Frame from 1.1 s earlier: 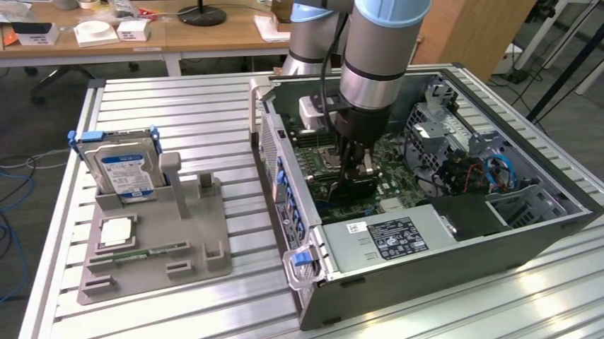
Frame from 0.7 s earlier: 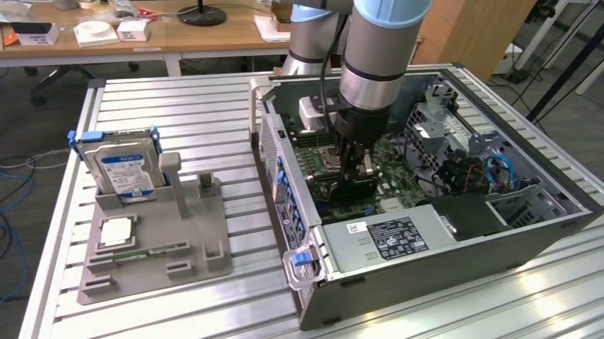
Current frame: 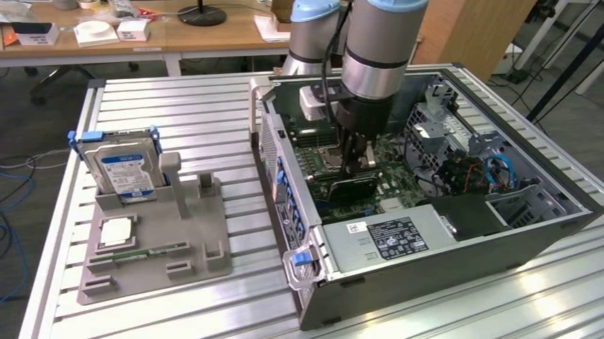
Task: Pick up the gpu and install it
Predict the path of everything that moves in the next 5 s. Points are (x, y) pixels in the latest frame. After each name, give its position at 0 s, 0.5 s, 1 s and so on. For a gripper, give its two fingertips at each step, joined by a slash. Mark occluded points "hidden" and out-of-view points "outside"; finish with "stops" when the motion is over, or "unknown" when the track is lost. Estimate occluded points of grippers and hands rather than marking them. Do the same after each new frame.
gripper: (346, 178)/(346, 178) (341, 176)/(341, 176) (334, 175)/(334, 175) (326, 176)/(326, 176) (322, 173)/(322, 173) (316, 172)/(316, 173) (311, 173)/(311, 173) (307, 174)/(307, 174) (305, 174)/(305, 174) stops

